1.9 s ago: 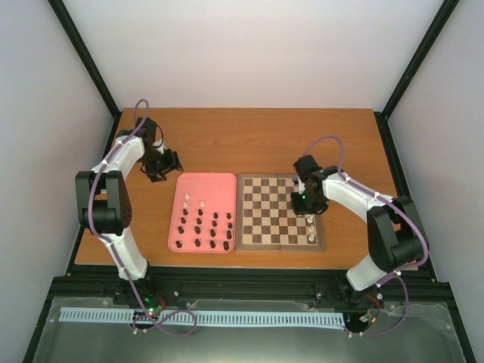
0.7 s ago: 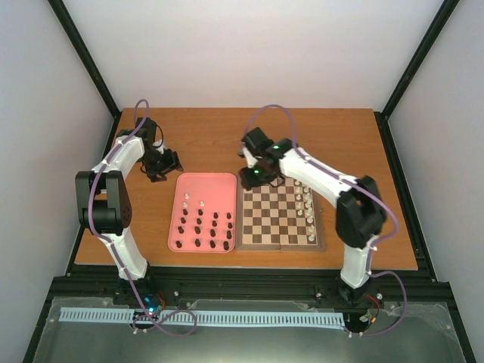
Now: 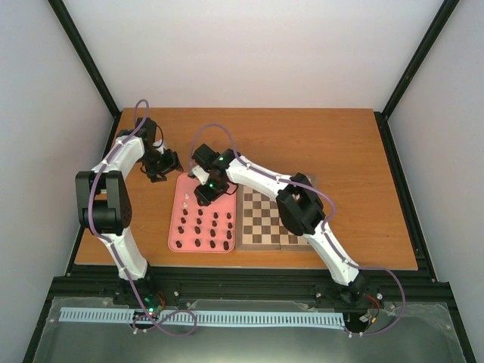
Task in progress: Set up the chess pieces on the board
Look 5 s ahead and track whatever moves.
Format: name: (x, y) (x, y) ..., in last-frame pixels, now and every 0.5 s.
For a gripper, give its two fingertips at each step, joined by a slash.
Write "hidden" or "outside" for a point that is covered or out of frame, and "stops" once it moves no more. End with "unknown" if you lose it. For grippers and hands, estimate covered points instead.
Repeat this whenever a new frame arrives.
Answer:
robot's right gripper: (200, 205)/(209, 198) (199, 204)/(206, 199) (201, 203)/(203, 201) (210, 193)/(211, 193) (272, 202)/(273, 201) (293, 219)/(293, 219) (301, 218)/(301, 218) (301, 219)/(302, 219) (300, 221)/(303, 221) (294, 214)/(302, 213) (257, 183)/(270, 180)

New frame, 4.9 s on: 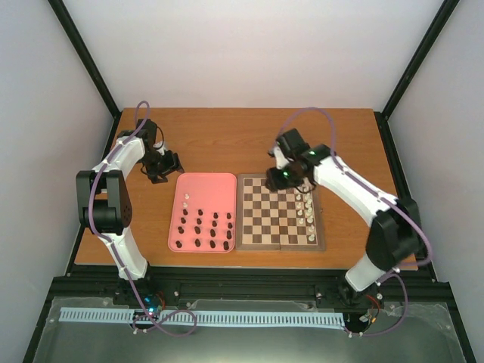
robot's left gripper: (168, 180)/(184, 172) (166, 181)/(183, 172) (149, 188)/(166, 177) (149, 192)/(166, 181) (150, 191)/(167, 179) (151, 191)/(167, 179) stops
robot's right gripper: (266, 186)/(278, 184) (198, 180)/(209, 174) (184, 192)/(194, 186) (181, 198)/(189, 193) (183, 199)/(189, 195) (187, 195)/(188, 195) (223, 167)/(224, 167) (288, 219)/(289, 219) (302, 230)/(303, 230) stops

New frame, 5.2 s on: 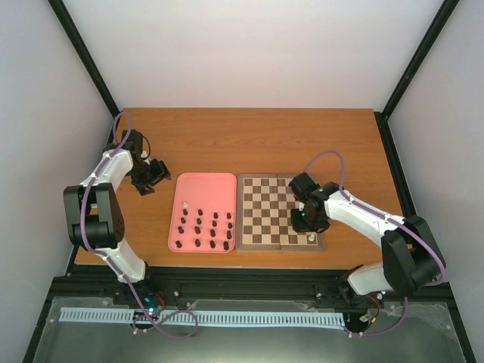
robot's right gripper: (300, 228)/(303, 228) (298, 229)/(305, 229) (279, 196)/(290, 195) (195, 184)/(206, 178) (183, 201)/(193, 194) (182, 205)/(191, 199) (182, 205)/(188, 201) (186, 201)/(187, 201) (213, 172)/(214, 172) (280, 211)/(281, 211) (297, 234)/(298, 234)

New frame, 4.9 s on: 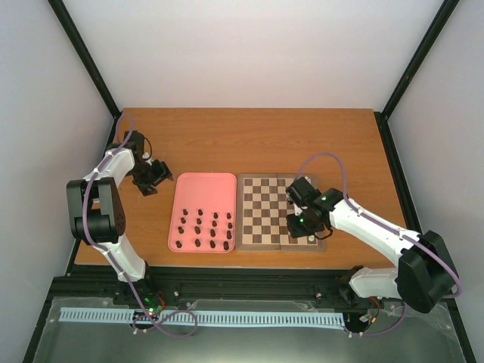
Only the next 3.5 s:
robot's right gripper: (295, 231)/(296, 231) (300, 236)/(301, 236) (303, 238)/(304, 238) (298, 238)/(304, 238) (298, 237)/(304, 236) (298, 233)/(305, 233) (301, 231)/(303, 231) (266, 182)/(294, 179)

